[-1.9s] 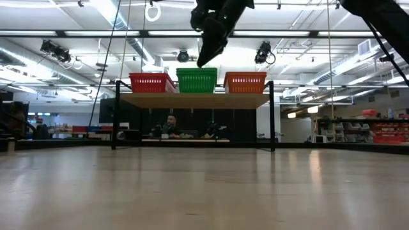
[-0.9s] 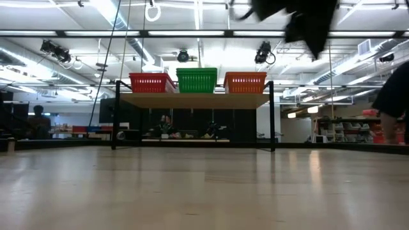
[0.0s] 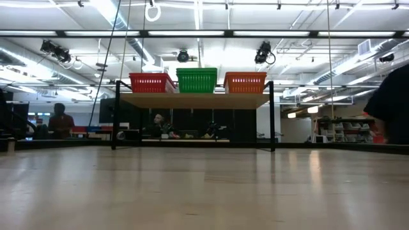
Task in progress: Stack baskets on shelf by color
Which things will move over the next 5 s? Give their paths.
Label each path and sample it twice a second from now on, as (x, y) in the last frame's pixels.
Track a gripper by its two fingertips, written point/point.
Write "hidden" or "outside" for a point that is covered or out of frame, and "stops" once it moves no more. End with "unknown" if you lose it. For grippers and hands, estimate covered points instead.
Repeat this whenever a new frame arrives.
orange plastic basket: hidden hidden hidden (367, 47) (277, 19) (266, 37) (254, 56) (245, 72) (243, 81) stops
robot's left gripper: outside outside outside outside outside outside outside (172, 0)/outside outside outside outside
robot's right gripper: outside outside outside outside (275, 16)/(275, 16) (244, 45)/(244, 45) (240, 61)/(240, 61) (238, 64)/(238, 65) (238, 59)/(239, 62) (249, 51)/(247, 57) (340, 108)/(326, 111)

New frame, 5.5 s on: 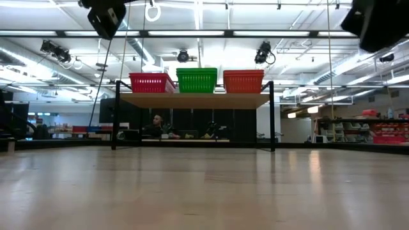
robot's right gripper: outside/(370, 31) outside/(389, 39) outside/(385, 51) outside/(385, 54) outside/(386, 53) outside/(398, 52) outside outside outside outside/(406, 53) outside/(405, 53)

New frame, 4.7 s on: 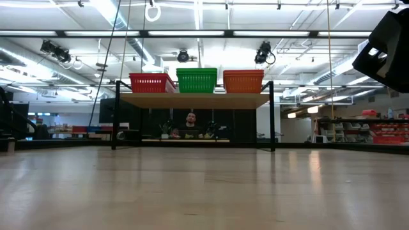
red plastic basket: hidden hidden hidden (17, 121) (51, 95) (87, 75) (124, 56) (148, 48) (152, 56) (155, 65) (150, 71)
robot's left gripper: outside outside outside outside (9, 61)/(9, 61) (79, 19)/(78, 19) (135, 30)/(135, 30) (140, 51)/(139, 51) (151, 58)/(151, 59) (154, 65)/(154, 65) (149, 73)/(149, 73)
robot's right gripper: outside/(405, 53) outside/(407, 55) outside/(391, 61) (353, 86)/(325, 106) (346, 103)/(321, 118) (341, 108)/(314, 119) (325, 131)/(306, 135) (294, 140)/(284, 140) (295, 146)/(286, 144) (308, 150)/(297, 149) (318, 152)/(306, 151)

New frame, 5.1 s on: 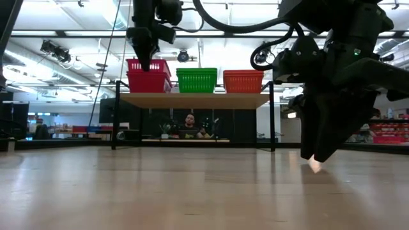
robot's left gripper: (147, 73)/(147, 72) (148, 71)/(148, 71) (146, 71)/(146, 71) (145, 71)/(144, 71) (147, 71)/(146, 71) (146, 72)/(145, 71) (147, 71)/(145, 70) (146, 70)/(143, 69) (148, 60)/(146, 60) (148, 55)/(146, 55) (150, 56)/(149, 55)

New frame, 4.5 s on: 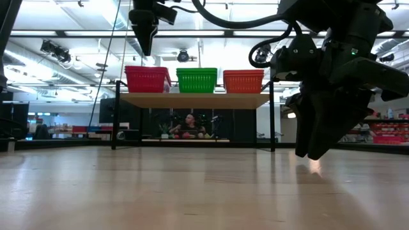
green plastic basket: (197, 83) (197, 83) (197, 83) (202, 80) (203, 79) stops
robot's left gripper: (148, 55)/(146, 55) (149, 56)/(148, 55) (157, 55)/(157, 55) (180, 72)/(180, 73) (180, 72)/(180, 73) (191, 68)/(192, 67) (195, 76)/(198, 75) (192, 77)/(195, 77) (197, 75)/(200, 73) (203, 74)/(207, 73) (209, 72)/(213, 71)

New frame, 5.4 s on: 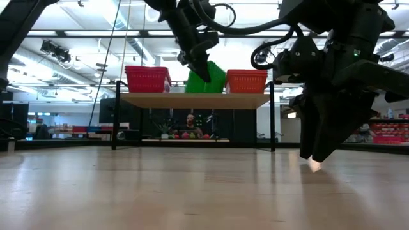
green plastic basket: (204, 79) (206, 78) (196, 61) (195, 66) (201, 75) (204, 78) (206, 78) (208, 78) (197, 77) (193, 59) (190, 62)
green plastic basket: (208, 80) (209, 79) (210, 79) (210, 79) (208, 79) (208, 79) (209, 79) (211, 79) (200, 78) (195, 61) (192, 64)
robot's left gripper: (208, 80)/(209, 80) (197, 79)/(197, 79) (187, 60)/(187, 59) (186, 64)/(186, 64) (189, 77)/(190, 77) (199, 74)/(200, 73) (207, 76)/(208, 76) (213, 85)/(214, 85) (197, 88)/(197, 88) (190, 66)/(190, 66) (187, 67)/(187, 67)

